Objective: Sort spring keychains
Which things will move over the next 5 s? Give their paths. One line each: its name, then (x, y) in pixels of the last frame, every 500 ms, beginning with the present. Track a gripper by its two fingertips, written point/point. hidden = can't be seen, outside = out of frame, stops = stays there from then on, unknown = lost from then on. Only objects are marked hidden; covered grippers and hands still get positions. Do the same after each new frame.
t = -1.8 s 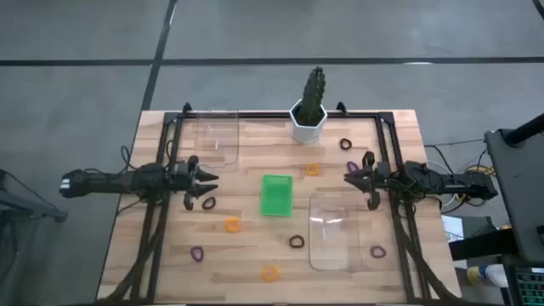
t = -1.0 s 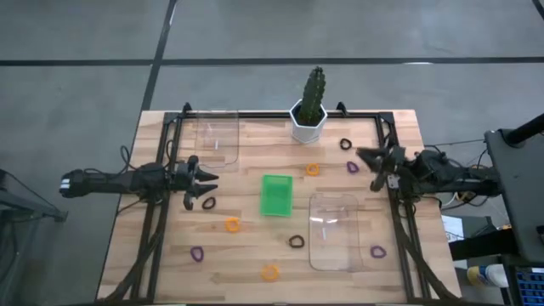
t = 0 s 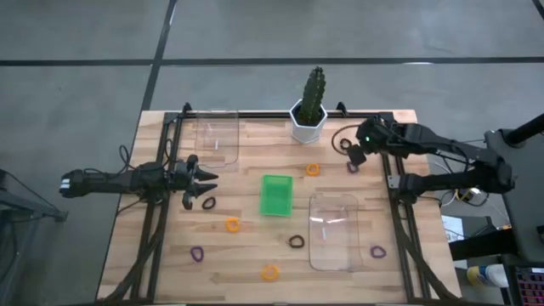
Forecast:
purple spring keychain: (353, 167) (353, 167) hidden hidden hidden hidden hidden hidden (333, 173) (330, 174) (290, 159)
robot's left gripper: (220, 180)/(219, 187) (220, 180)/(219, 188) (220, 180)/(219, 188) (220, 180)/(219, 188) (220, 180)/(219, 188) (220, 180)/(219, 187) (220, 181)/(219, 187) (220, 179)/(219, 184) (216, 162)/(216, 165) (215, 157)/(214, 160) (227, 160)/(226, 164)
robot's right gripper: (361, 142)/(363, 140) (361, 155)/(363, 153) (358, 168)/(367, 164) (354, 169)/(363, 165) (352, 170)/(361, 166) (354, 169)/(356, 168) (349, 163)/(349, 162) (332, 165)/(332, 164) (338, 172)/(338, 172) (322, 166)/(321, 165) (283, 155)/(283, 155)

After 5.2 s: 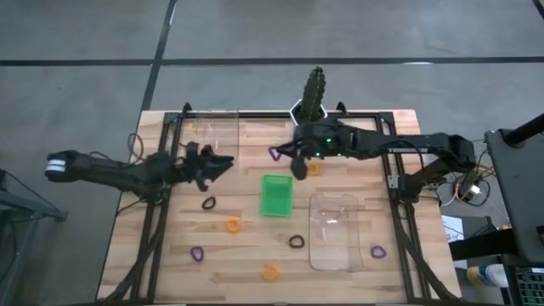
purple spring keychain: (275, 153) (274, 152) (273, 151) (272, 151) (273, 152) (274, 152) (255, 143) (228, 137) hidden hidden hidden
robot's left gripper: (235, 159)/(235, 164) (253, 161)/(254, 166) (266, 154)/(268, 161) (269, 150)/(273, 157) (270, 148)/(272, 152) (271, 150)/(271, 151) (254, 141)/(254, 141) (222, 133)/(223, 134) (219, 138)/(220, 138) (219, 145)/(220, 146) (219, 147)/(220, 147)
robot's right gripper: (277, 149)/(277, 148) (276, 140)/(277, 139) (276, 146)/(277, 146) (277, 148)/(277, 147) (277, 149)/(277, 149) (279, 152)/(280, 150) (290, 156)/(295, 147) (329, 157)/(334, 149) stops

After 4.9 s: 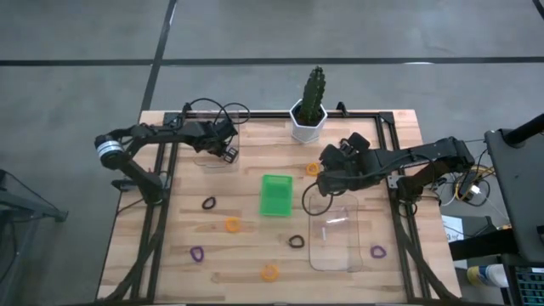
robot's left gripper: (219, 147)/(220, 148) (219, 146)/(220, 147) (217, 142)/(224, 146) (215, 138)/(222, 142) (214, 196)/(220, 200) (200, 232)/(208, 236) (191, 244)/(199, 249) (189, 245)/(197, 250) (188, 248)/(195, 252) (189, 248)/(190, 249) (204, 248)/(204, 249)

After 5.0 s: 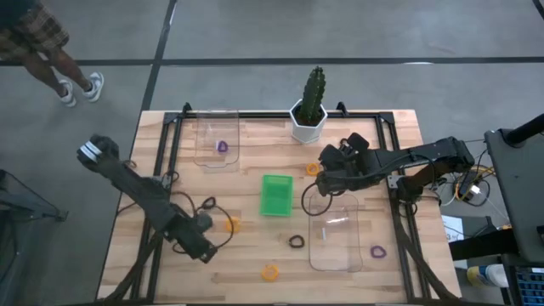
purple spring keychain: hidden (232, 229) (229, 233) (240, 205) (245, 180) hidden hidden (221, 147) stops
robot's left gripper: (204, 248)/(204, 249) (234, 222)/(234, 222) (229, 232)/(228, 232) (242, 198)/(242, 198) (239, 170)/(239, 170) (219, 138)/(220, 138) (212, 135)/(212, 135) (214, 146)/(214, 146) (216, 145)/(217, 146) (215, 145)/(218, 146) (213, 142)/(220, 144)

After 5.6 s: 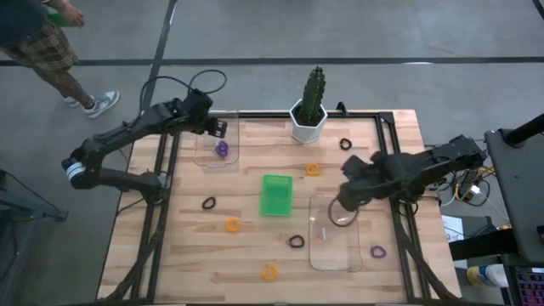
robot's right gripper: (351, 183)/(355, 179) (387, 224)/(391, 219) (384, 254)/(386, 249) (383, 250)/(385, 246) (379, 256)/(381, 253) (383, 257)/(385, 254) (382, 256)/(385, 253) (381, 256)/(386, 250) (385, 255)/(385, 255) stops

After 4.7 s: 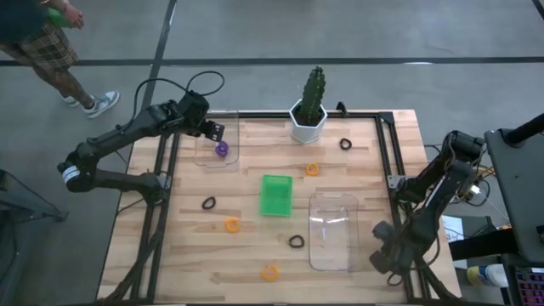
purple spring keychain: hidden hidden (362, 240) (350, 205) (334, 162) (310, 151) (286, 152) (273, 149) (269, 146) stops
robot's left gripper: (209, 126)/(217, 129) (210, 126)/(217, 129) (210, 126)/(217, 129) (212, 129)/(219, 132) (234, 133)/(238, 138) (255, 134)/(257, 141) (259, 147)/(260, 156) (260, 147)/(261, 156) (261, 146)/(261, 155) (262, 143)/(262, 152) (264, 143)/(265, 151)
robot's right gripper: (389, 257)/(389, 257) (387, 255)/(388, 255) (372, 244)/(372, 244) (365, 189)/(365, 188) (341, 155)/(341, 155) (313, 149)/(313, 148) (287, 149)/(288, 149) (274, 146)/(275, 146) (272, 142)/(272, 142) stops

